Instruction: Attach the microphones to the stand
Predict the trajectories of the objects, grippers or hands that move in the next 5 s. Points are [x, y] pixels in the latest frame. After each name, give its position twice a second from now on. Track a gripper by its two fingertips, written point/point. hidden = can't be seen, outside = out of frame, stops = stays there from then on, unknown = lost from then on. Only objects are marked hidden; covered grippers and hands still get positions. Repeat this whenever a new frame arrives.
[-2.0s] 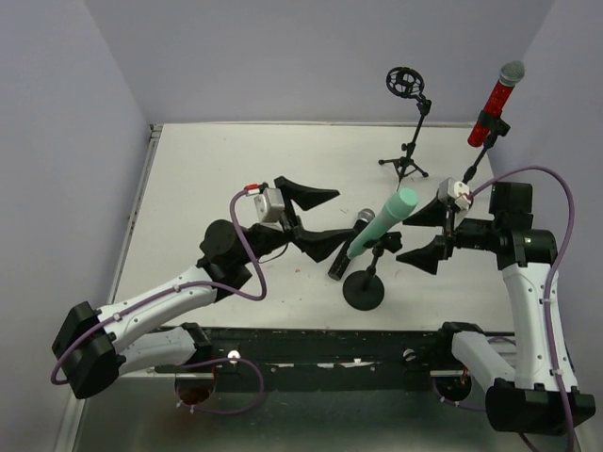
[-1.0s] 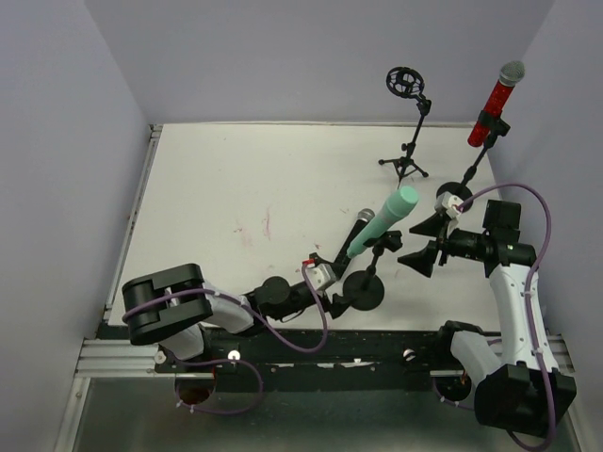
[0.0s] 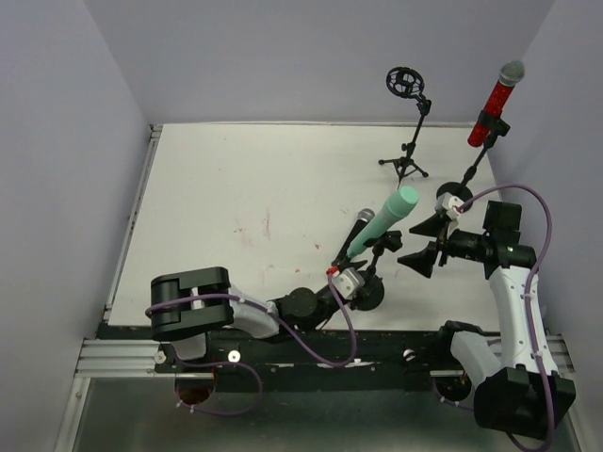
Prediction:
green microphone: [384, 221] [388, 222] [387, 220] [325, 166] [232, 87] [220, 74] [215, 88] [213, 93] stops
black round-base microphone stand: [370, 273] [369, 272] [367, 269] [322, 229] [248, 167] [234, 150] [238, 158] stops
black microphone with silver head: [351, 244] [349, 243] [347, 241] [341, 237] [336, 235] stops
robot's left gripper: [369, 262]/[382, 277] [375, 251]/[385, 260] [380, 253]/[380, 253] [353, 220]/[353, 220] [250, 138]/[250, 138] [235, 121]/[235, 121] [231, 127]/[238, 129] [220, 134]/[243, 139] [215, 148]/[239, 150] [218, 167]/[241, 166] [219, 191]/[247, 199]
robot's right gripper: [399, 257]/[410, 230] [399, 257]/[410, 230] [399, 257]/[410, 230] [399, 257]/[410, 230] [399, 257]/[410, 230] [398, 258]/[409, 231] [398, 258]/[409, 231] [398, 258]/[409, 231] [399, 257]/[410, 231] [402, 219]/[417, 195] [413, 143]/[440, 137]

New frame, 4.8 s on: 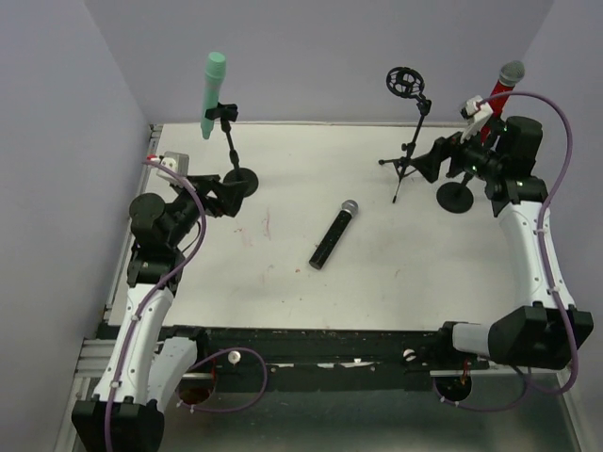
black microphone with silver head: [334, 234] [334, 234] [334, 234] [333, 236] [328, 252] [328, 278] [337, 285] [339, 287] [335, 282] [324, 278] [313, 252]
black tripod stand with ring shock mount: [409, 134] [409, 134] [409, 134] [397, 154] [388, 182] [387, 207] [388, 211] stops
robot's left gripper: [220, 174]/[247, 180] [219, 194]/[247, 202] [219, 197]/[247, 205] [223, 197]/[250, 206] [258, 207]/[277, 221] [303, 246]/[324, 263] [327, 269]/[349, 288] [331, 284]/[347, 297] [324, 285]/[337, 295] [316, 288]/[324, 295] [305, 260]/[315, 267]
robot's right gripper: [412, 160]/[437, 146] [403, 137]/[430, 132] [406, 128]/[421, 124] [405, 132]/[407, 132] [392, 187]/[393, 185] [395, 198]/[396, 197] [390, 220]/[405, 204] [388, 222]/[408, 202] [388, 222]/[408, 202] [392, 222]/[414, 203] [417, 220]/[444, 196]

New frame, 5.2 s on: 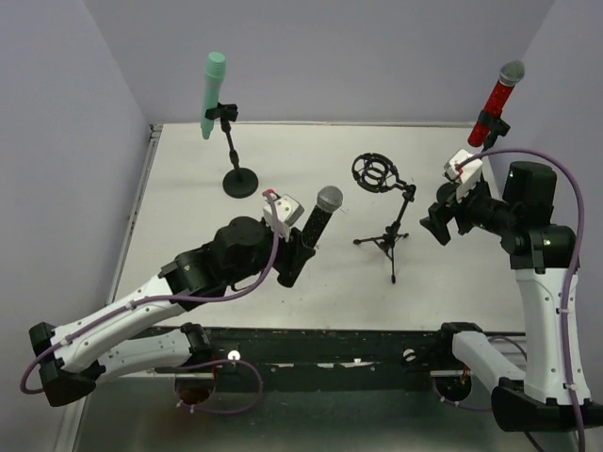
black microphone with silver head: [310, 234] [363, 168] [406, 165] [413, 167] [417, 155] [412, 113] [394, 120] [394, 120] [390, 120] stops
robot's left gripper: [304, 242]/[314, 251] [354, 182]/[364, 195] [400, 180]/[408, 192] [403, 180]/[412, 192] [404, 172]/[418, 191] [287, 190]/[313, 215] [279, 217]/[305, 236] [277, 217]/[303, 235] [295, 199]/[319, 211] [316, 172]/[335, 185] [348, 134]/[360, 164]
robot's right gripper: [421, 220]/[447, 193] [404, 193]/[409, 159] [411, 173]/[408, 144] [413, 161]/[404, 147] [413, 152]/[408, 140] [405, 103]/[408, 89] [384, 113]/[391, 101] [388, 116]/[396, 104] [378, 114]/[387, 100] [382, 113]/[391, 100] [381, 112]/[392, 100]

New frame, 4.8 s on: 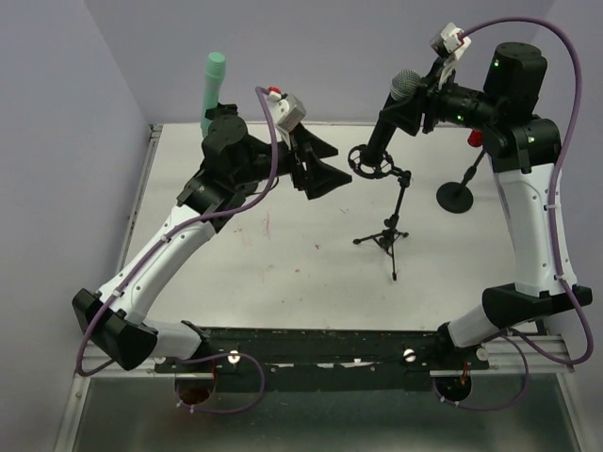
black microphone with silver head: [389, 119] [390, 117] [392, 116] [390, 119] [387, 125] [384, 133] [383, 146] [382, 159] [382, 168] stops
robot's left gripper: [338, 150]/[351, 175] [371, 125]/[382, 157] [382, 118]/[393, 143] [380, 110]/[396, 138] [391, 122]/[398, 137] [380, 139]/[391, 162] [334, 156]/[350, 182] [297, 183]/[317, 212] [272, 206]/[295, 234] [261, 217]/[285, 244] [259, 216]/[283, 244]
robot's right gripper: [382, 112]/[392, 100] [380, 111]/[390, 99] [383, 108]/[394, 97] [380, 116]/[390, 105] [378, 120]/[387, 108] [375, 128]/[383, 116] [369, 163]/[376, 151] [368, 177]/[383, 150] [416, 172]/[441, 146] [412, 229]/[427, 204] [405, 217]/[412, 197]

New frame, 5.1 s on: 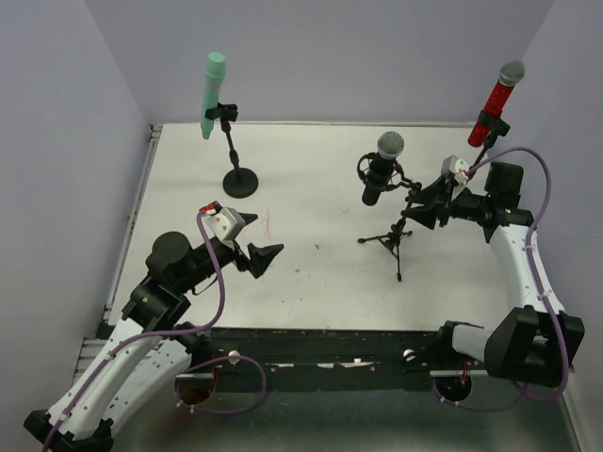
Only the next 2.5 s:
black microphone with silver head: [382, 168] [381, 146] [385, 107] stops
black tripod stand with ring shock mount: [394, 210] [392, 195] [392, 160] [392, 154] stops
robot's left gripper: [259, 216]/[283, 243] [258, 216]/[283, 242] [257, 215]/[282, 240] [256, 215]/[282, 239] [255, 215]/[281, 239] [241, 219]/[269, 237]
robot's right gripper: [401, 212]/[405, 199] [398, 185]/[398, 185] [397, 141]/[398, 140] [391, 156]/[404, 144] [398, 168]/[424, 151] [420, 193]/[451, 187]

